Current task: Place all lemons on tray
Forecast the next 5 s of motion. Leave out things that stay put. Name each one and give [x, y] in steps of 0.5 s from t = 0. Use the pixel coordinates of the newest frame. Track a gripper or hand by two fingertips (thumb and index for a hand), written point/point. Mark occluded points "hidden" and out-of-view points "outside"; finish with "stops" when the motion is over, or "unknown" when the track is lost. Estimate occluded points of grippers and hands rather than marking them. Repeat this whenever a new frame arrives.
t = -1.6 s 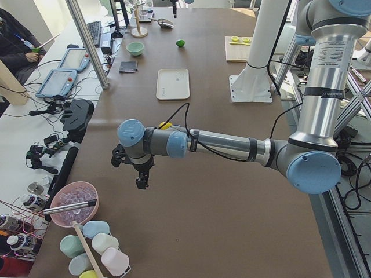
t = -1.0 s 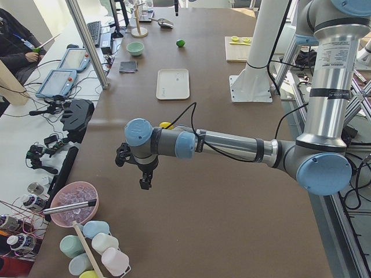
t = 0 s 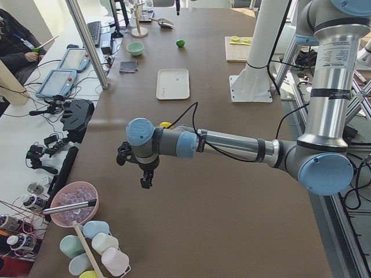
yellow lemon: [166, 128] hidden hidden hidden hidden [166, 128] [167, 128] [167, 127] [166, 116] [165, 104] [172, 91]
left gripper: [145, 189]/[148, 186] [145, 176]/[149, 174] [145, 164]/[149, 162] [147, 152]/[150, 150] [151, 142]/[154, 140] [155, 133]/[158, 131] [158, 134]/[161, 130] [161, 133]/[164, 127] [164, 122]/[164, 115] [166, 111]/[165, 103] [175, 96]/[172, 90]
right gripper: [178, 16]/[178, 14] [177, 21]/[177, 19] [176, 27]/[176, 25] [176, 32]/[175, 30] [177, 36]/[176, 34] [177, 39]/[177, 37] stops

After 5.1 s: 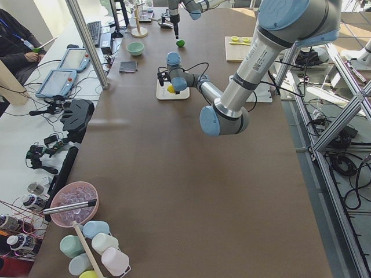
green lime: [180, 43] [180, 43] [180, 43] [180, 43] [180, 43] [181, 44] [183, 44] [180, 53] [178, 62] [175, 72] [175, 72]
left gripper: [177, 94]/[173, 87] [167, 101]/[165, 96] [158, 109]/[158, 105] [149, 124]/[149, 120] [141, 139]/[141, 136] [140, 141]/[140, 137] [140, 141]/[140, 137] [140, 141]/[140, 137] [140, 141]/[140, 137] [140, 141]/[140, 137] [131, 148]/[132, 144]
right gripper: [177, 39]/[177, 37] [177, 40]/[177, 37] [177, 40]/[177, 38] [178, 43]/[177, 40] [178, 46]/[178, 43] [180, 47]/[179, 43] [181, 47]/[180, 43] [178, 54]/[178, 51] [174, 62]/[177, 59] [171, 70]/[175, 68] [165, 58]/[167, 55]

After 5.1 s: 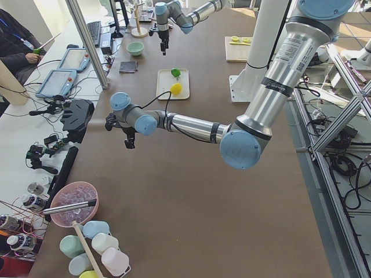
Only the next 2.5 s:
stick with green handle: [46, 43] [25, 23] [33, 22] [46, 23] [46, 20] [46, 19]
left gripper: [130, 149]/[130, 145] [110, 172]/[115, 169] [112, 190]/[117, 187] [117, 208]/[121, 205] [117, 204]/[120, 201] [117, 202]/[120, 199]
right gripper: [164, 56]/[166, 53] [168, 24]/[168, 22] [174, 15]/[174, 13] [180, 8]/[180, 6] outside outside
hand on the left: [38, 55]/[39, 58] [24, 41]/[29, 41] [26, 41]/[31, 41] [29, 42]/[34, 42] [35, 38]/[40, 38] [39, 35]/[45, 35]

